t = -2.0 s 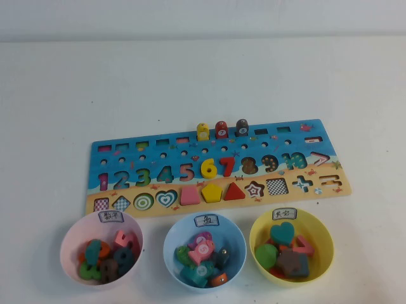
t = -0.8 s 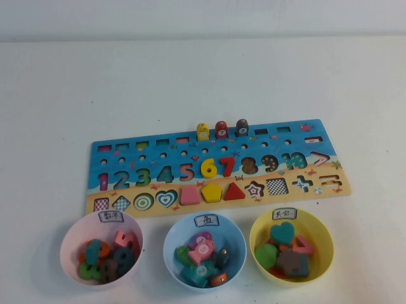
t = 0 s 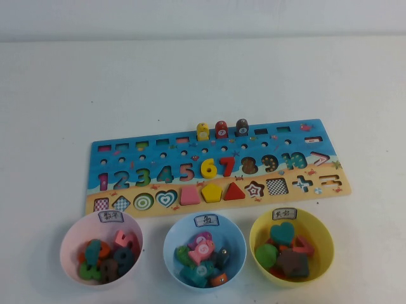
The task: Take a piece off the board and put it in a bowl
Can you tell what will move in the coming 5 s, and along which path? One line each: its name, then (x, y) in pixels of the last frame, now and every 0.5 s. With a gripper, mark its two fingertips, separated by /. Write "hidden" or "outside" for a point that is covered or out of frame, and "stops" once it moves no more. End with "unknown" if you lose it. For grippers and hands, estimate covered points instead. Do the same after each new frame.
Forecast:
dark brown number 8 fish piece: (242, 127) (242, 127) (242, 127) (242, 127) (242, 127) (242, 127) (242, 127) (242, 127) (247, 108) (259, 151) (227, 253)
robot's right gripper: outside (333, 159)/(333, 159) (250, 122)/(267, 119) (236, 119)/(255, 116) (236, 124)/(254, 120) (234, 125)/(252, 121) (232, 125)/(249, 122) (235, 128)/(247, 125) (242, 108)/(253, 105) (250, 149)/(263, 144) (217, 249)/(230, 241)

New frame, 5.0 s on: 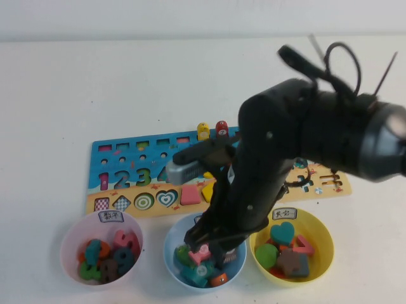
dark brown number 8 fish piece: (227, 253) (220, 261) stops
robot's right gripper: (217, 249)/(230, 241) (210, 260)/(225, 250) (205, 247)/(226, 235) (276, 254)/(276, 254) outside (394, 249)/(394, 249) outside outside outside stops

